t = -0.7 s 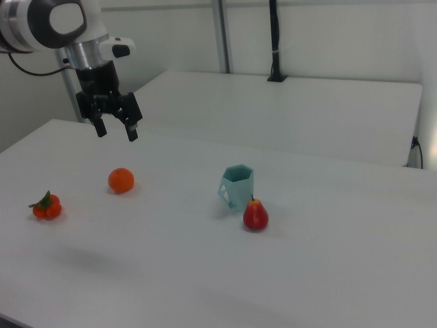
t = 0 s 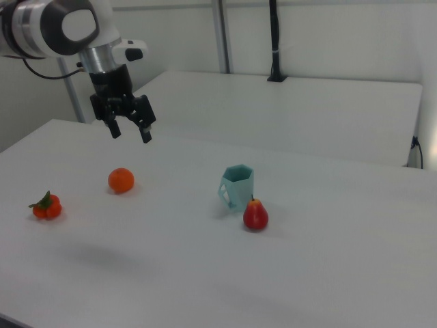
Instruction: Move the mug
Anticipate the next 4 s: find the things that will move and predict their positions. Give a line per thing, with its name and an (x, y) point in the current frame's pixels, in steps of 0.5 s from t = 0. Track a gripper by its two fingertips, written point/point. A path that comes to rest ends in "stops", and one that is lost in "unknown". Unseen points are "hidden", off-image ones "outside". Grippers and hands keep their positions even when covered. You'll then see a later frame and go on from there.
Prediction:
light teal hexagonal mug: (238, 187) (238, 187) (238, 187) (237, 186) (236, 183) (205, 191) (167, 202) (154, 205) (154, 205)
gripper: (148, 141)/(120, 137) (194, 165)/(169, 158) (224, 195)/(204, 185) (233, 202)/(220, 195) (228, 199)/(223, 196) (191, 199)/(186, 197) (145, 215)/(140, 212) (145, 219)/(126, 211) (139, 161)/(117, 157)

